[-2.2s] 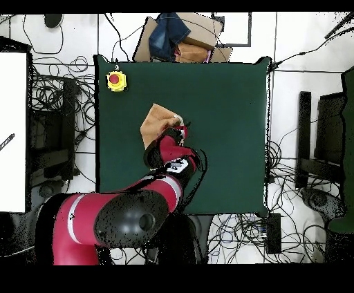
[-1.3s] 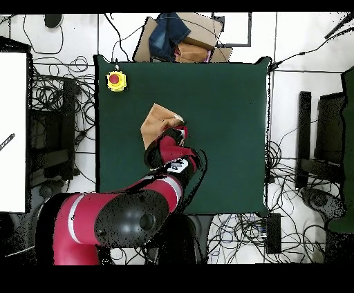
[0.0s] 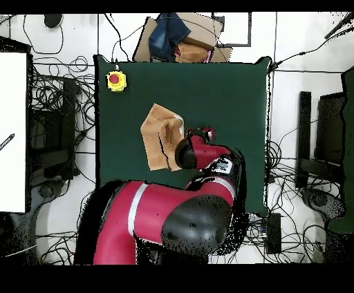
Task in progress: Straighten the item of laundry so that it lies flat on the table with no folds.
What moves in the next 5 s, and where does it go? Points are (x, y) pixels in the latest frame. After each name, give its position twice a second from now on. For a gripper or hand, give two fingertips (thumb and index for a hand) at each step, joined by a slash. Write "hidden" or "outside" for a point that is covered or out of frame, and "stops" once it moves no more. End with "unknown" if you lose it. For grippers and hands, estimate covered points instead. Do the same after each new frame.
gripper: (205, 125)/(205, 125) (205, 125)/(205, 125) (187, 121)/(187, 121) (187, 123)/(187, 123) (187, 127)/(187, 127) (184, 125)/(184, 125) (187, 121)/(187, 121) (188, 121)/(189, 120) (184, 120)/(193, 118) stops

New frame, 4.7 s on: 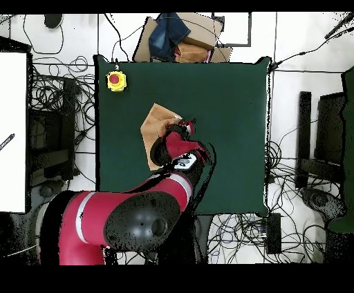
gripper: (184, 119)/(193, 118) (181, 121)/(189, 120) (179, 125)/(187, 123) (179, 125)/(187, 123) (182, 125)/(191, 124) (184, 125)/(192, 124) (182, 125)/(190, 123) (182, 124)/(190, 122) (183, 125)/(191, 124) (184, 127)/(192, 125) (185, 128)/(192, 127)

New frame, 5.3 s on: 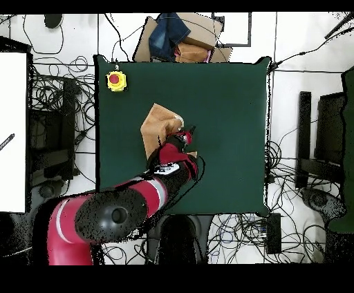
gripper: (184, 127)/(192, 126) (181, 124)/(188, 123) (183, 124)/(191, 123) (184, 124)/(191, 122) (184, 121)/(192, 119) (189, 123)/(198, 122) (189, 131)/(197, 131) (168, 131)/(176, 129) (176, 129)/(184, 127) (180, 133)/(188, 132) (180, 134)/(188, 133)

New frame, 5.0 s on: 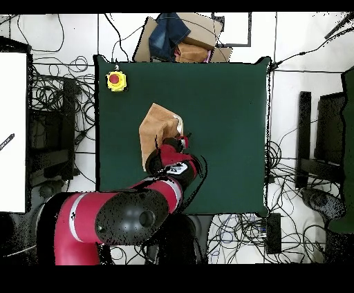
human hand: outside (19, 22)/(15, 26) (29, 37)/(22, 41) (30, 39)/(25, 41) outside outside outside outside outside outside outside
gripper: (180, 134)/(188, 133) (180, 134)/(188, 132) (179, 134)/(187, 132) (178, 126)/(186, 124) (177, 121)/(185, 119) (179, 122)/(186, 120) (179, 122)/(187, 120) (179, 122)/(187, 120) (179, 122)/(187, 120) (180, 122)/(186, 121) (183, 121)/(183, 121)

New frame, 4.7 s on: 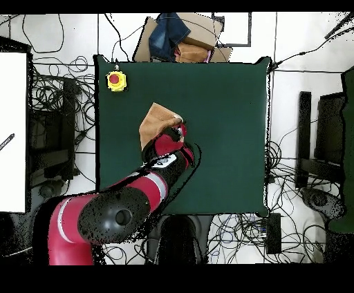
tan towel: (163, 140) (163, 140) (167, 138) (174, 136) (176, 136) (176, 136) (177, 137) (178, 138) (179, 140) stops
gripper: (183, 122)/(183, 121) (183, 121)/(183, 121) (185, 120)/(185, 120) (196, 122)/(196, 122) (199, 123)/(199, 123) (197, 123)/(197, 123) (196, 124)/(196, 124) (197, 127)/(197, 127) (200, 130)/(200, 130) (198, 129)/(198, 129) (207, 130)/(207, 130)

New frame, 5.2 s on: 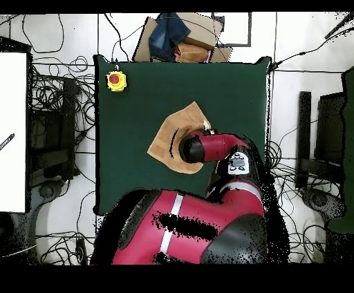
tan towel: (183, 139) (180, 138) (182, 137) (191, 136) (191, 136) (190, 136) (191, 137) (191, 138) (191, 138) (190, 139) (189, 140)
gripper: (206, 131)/(206, 131) (193, 128)/(193, 128) (208, 128)/(208, 128) (221, 132)/(221, 132) (215, 130)/(215, 130) (215, 132)/(215, 132) (219, 137)/(219, 137) (219, 137)/(219, 137) (219, 137)/(219, 137) (219, 139)/(219, 139) (203, 140)/(203, 140)

